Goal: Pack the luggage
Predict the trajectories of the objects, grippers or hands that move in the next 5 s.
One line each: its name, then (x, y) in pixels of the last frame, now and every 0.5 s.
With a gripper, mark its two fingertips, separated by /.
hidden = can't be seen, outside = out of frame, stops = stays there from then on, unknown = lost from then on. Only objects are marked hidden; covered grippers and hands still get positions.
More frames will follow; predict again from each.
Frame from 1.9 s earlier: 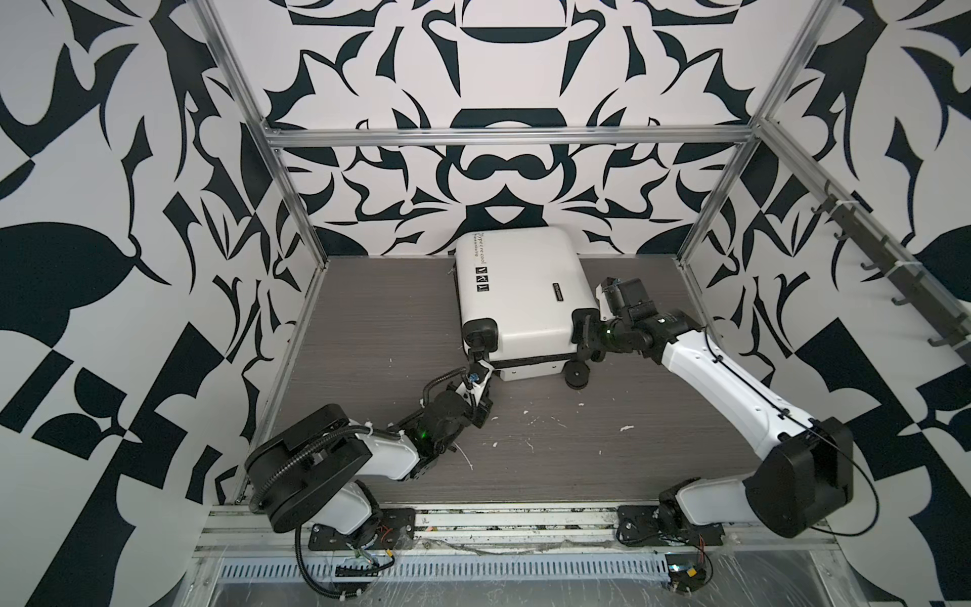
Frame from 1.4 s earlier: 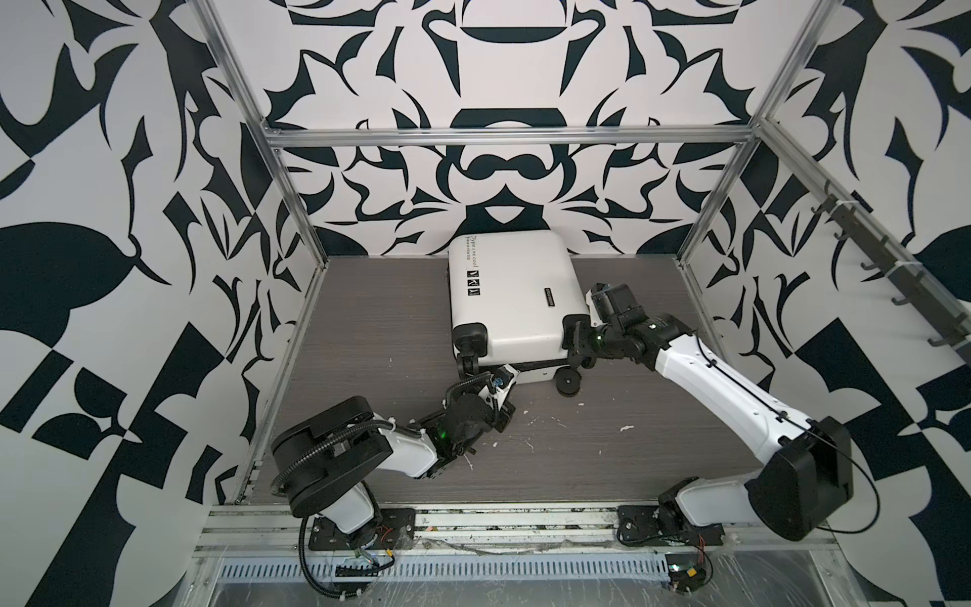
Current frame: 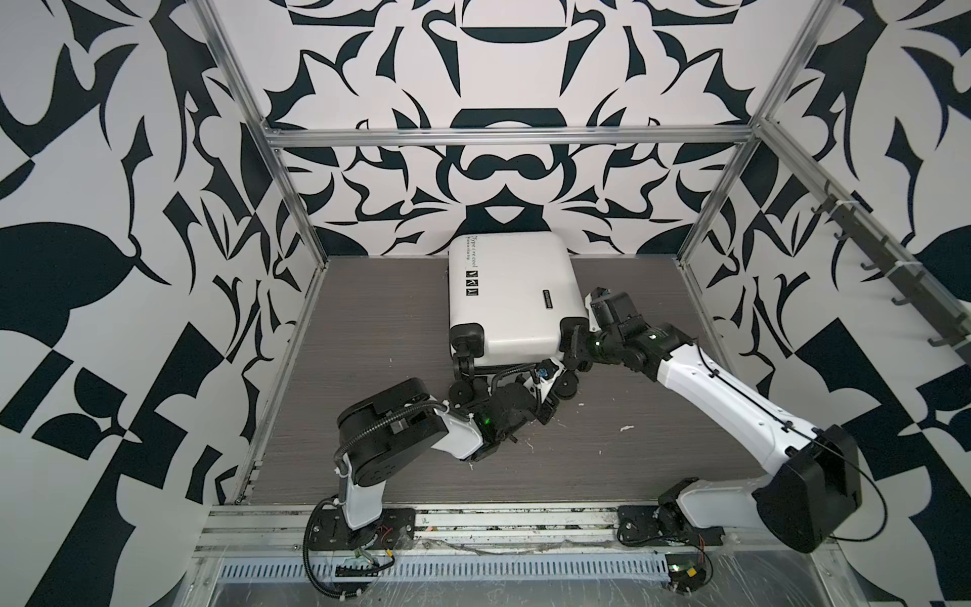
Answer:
robot's left gripper: (562, 378)/(563, 378) (545, 376)/(577, 411) (457, 336)/(501, 354) (434, 365)/(477, 376) (448, 368)/(488, 377) (456, 366)/(485, 370) (460, 368)/(477, 370) (452, 367)/(484, 372) (460, 368)/(479, 371) (460, 368)/(477, 370) (451, 372)/(468, 372)
robot's right gripper: (567, 344)/(581, 347) (570, 337)/(593, 339) (586, 334)/(614, 336) (595, 365)/(623, 367) (589, 394)/(607, 396) (588, 388)/(610, 390) (576, 384)/(588, 383) (563, 384)/(575, 381) (563, 379)/(572, 376) (560, 374)/(572, 371) (550, 366)/(564, 362)

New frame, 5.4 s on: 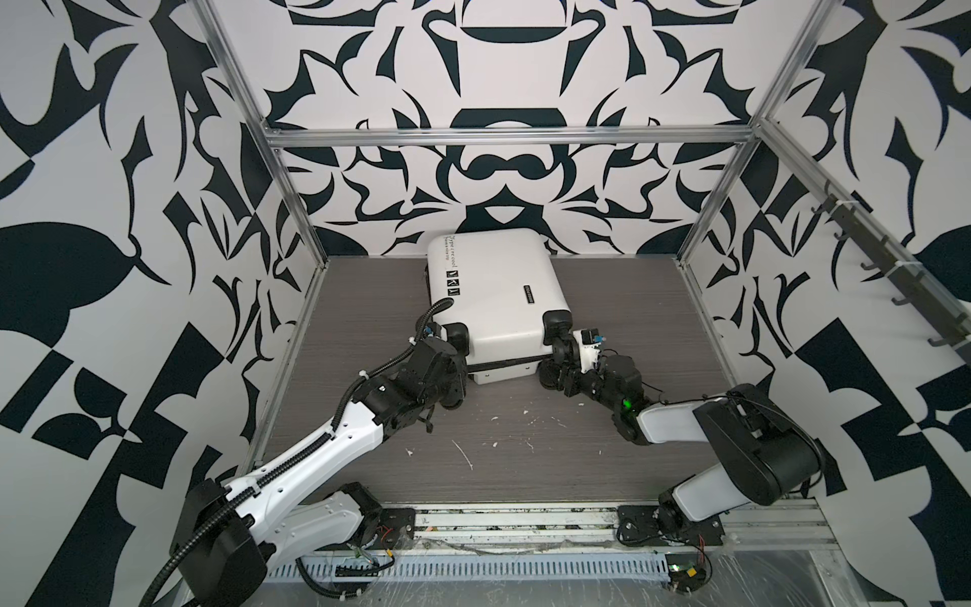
robot's right gripper: (546, 363)/(559, 359) (570, 368)/(587, 366) (579, 356)/(598, 355) (562, 381)/(576, 377) (549, 366)/(561, 361) (546, 365)/(556, 361) (544, 364)/(550, 361) (542, 365)/(547, 363) (542, 365)/(542, 365) (548, 369)/(548, 369) (559, 368)/(559, 368)

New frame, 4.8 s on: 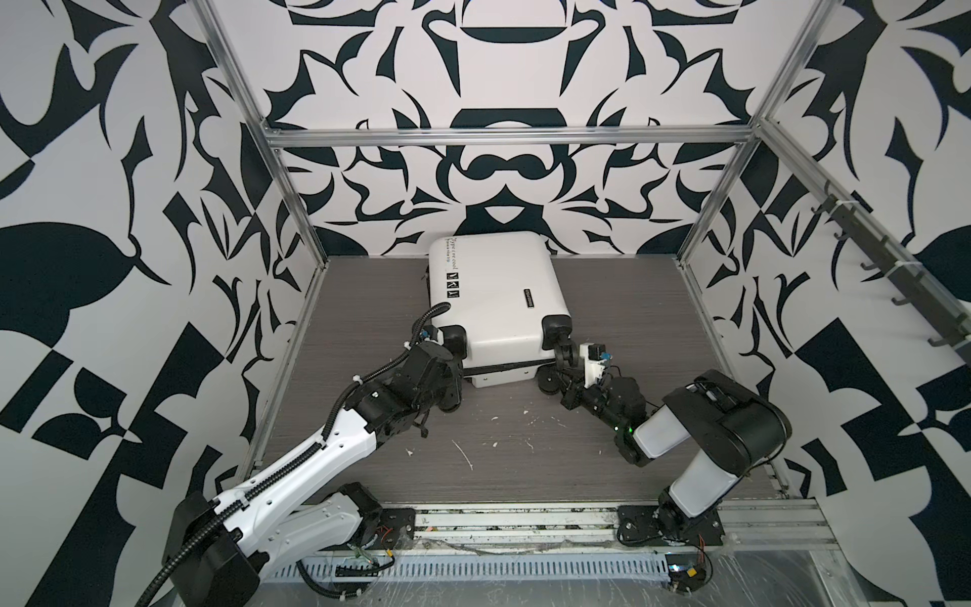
white wheeled suitcase: (496, 310) (494, 311) (491, 313) (490, 316) (490, 316) (490, 316) (490, 315) (492, 314) (500, 311) (517, 313) (520, 314)
robot's left gripper: (443, 375)/(460, 373) (437, 376)/(454, 376) (435, 376)/(451, 375) (409, 368)/(448, 366) (372, 334)/(412, 323) (378, 314)/(403, 298) (400, 306)/(420, 292) (413, 291)/(432, 280) (432, 278)/(451, 271) (448, 276)/(468, 269) (424, 260)/(451, 255)
robot's right gripper: (556, 369)/(556, 369) (566, 363)/(566, 363) (565, 364)/(565, 364) (566, 363)/(573, 363) (570, 364)/(584, 364) (594, 361)/(610, 366) (571, 369)/(581, 374) (552, 370)/(562, 373) (538, 391)/(548, 393) (550, 397)/(565, 399) (572, 389)/(592, 391)

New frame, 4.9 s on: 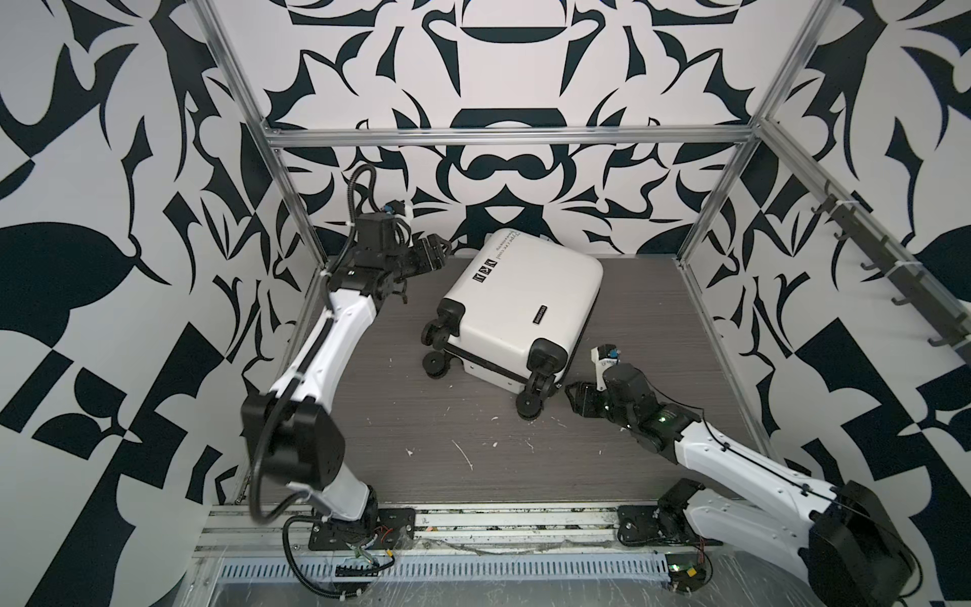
robot's left gripper: (425, 254)/(451, 247) (466, 345)/(496, 351) (505, 411)/(540, 427) (527, 393)/(563, 409) (530, 376)/(565, 390) (535, 375)/(562, 387) (539, 375)/(555, 381) stops
robot's right gripper: (569, 389)/(588, 390) (585, 380)/(607, 384) (597, 382)/(617, 387) (584, 391)/(603, 394) (579, 393)/(597, 394) (577, 393)/(594, 394) (579, 394)/(596, 394) (576, 398)/(587, 395) (559, 399)/(567, 394) (551, 393)/(559, 390) (553, 392)/(555, 391)

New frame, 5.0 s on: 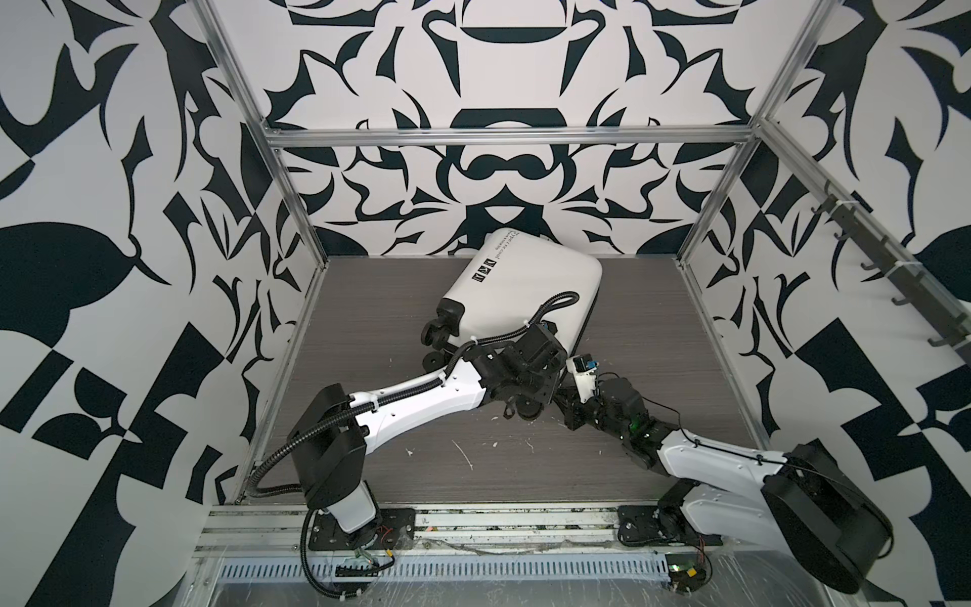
white wheeled suitcase: (520, 314) (520, 314) (520, 316) (519, 320) (513, 329) (484, 337) stops
robot's left gripper: (539, 375)/(555, 381) (539, 375)/(555, 381) (536, 378)/(552, 384) (526, 387)/(541, 393) (509, 399)/(524, 407) (466, 406)/(481, 415) (457, 408)/(472, 415) (421, 375)/(454, 376) (398, 378)/(420, 363) (399, 362)/(414, 344) (402, 349)/(414, 332)
robot's right gripper: (553, 392)/(555, 391) (556, 391)/(556, 391) (561, 389)/(562, 389) (570, 374)/(570, 374) (588, 355)/(588, 355) (581, 344)/(581, 344) (575, 342)/(582, 342) (587, 332)/(598, 335) (580, 331)/(591, 337) (571, 323)/(579, 331) (562, 309)/(566, 318)

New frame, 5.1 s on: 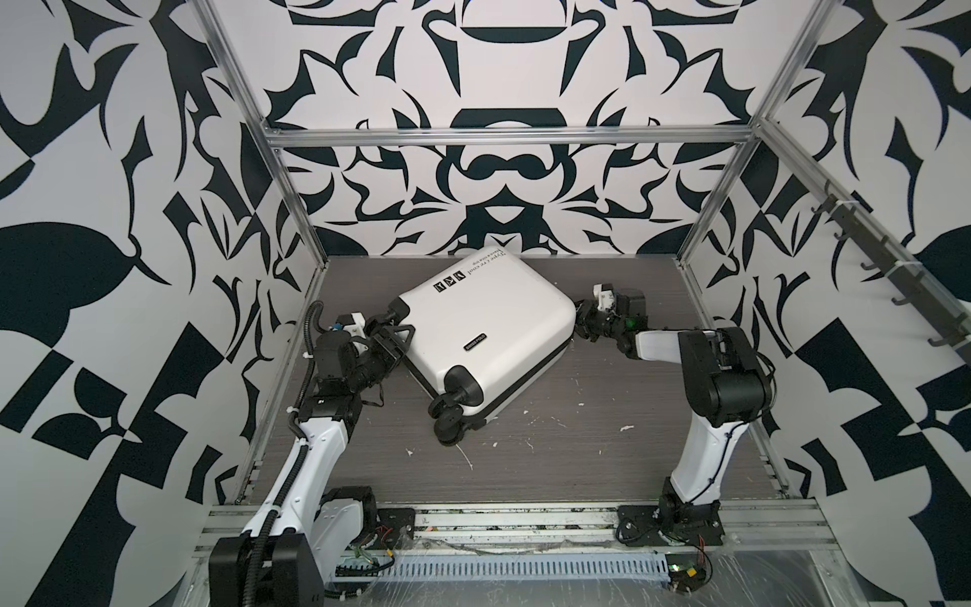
white wheeled suitcase: (482, 335) (489, 335) (496, 334) (508, 330) (514, 332) (514, 332) (514, 332) (526, 318) (538, 305) (548, 303) (548, 303)
robot's left gripper: (402, 347)/(414, 331) (403, 333)/(416, 318) (422, 304)/(436, 291) (452, 274)/(465, 262) (437, 275)/(457, 266) (417, 363)/(439, 356) (428, 373)/(447, 362) (435, 357)/(454, 346) (462, 329)/(482, 320) (456, 345)/(477, 341) (467, 388)/(482, 392)
robot's right gripper: (560, 310)/(565, 319) (566, 324)/(570, 332) (577, 352)/(583, 359) (579, 380)/(587, 385) (600, 376)/(616, 385) (626, 329)/(636, 344) (607, 297)/(614, 309) (594, 305)/(601, 314) (618, 322)/(626, 332) (633, 352)/(645, 364) (621, 366)/(635, 375)

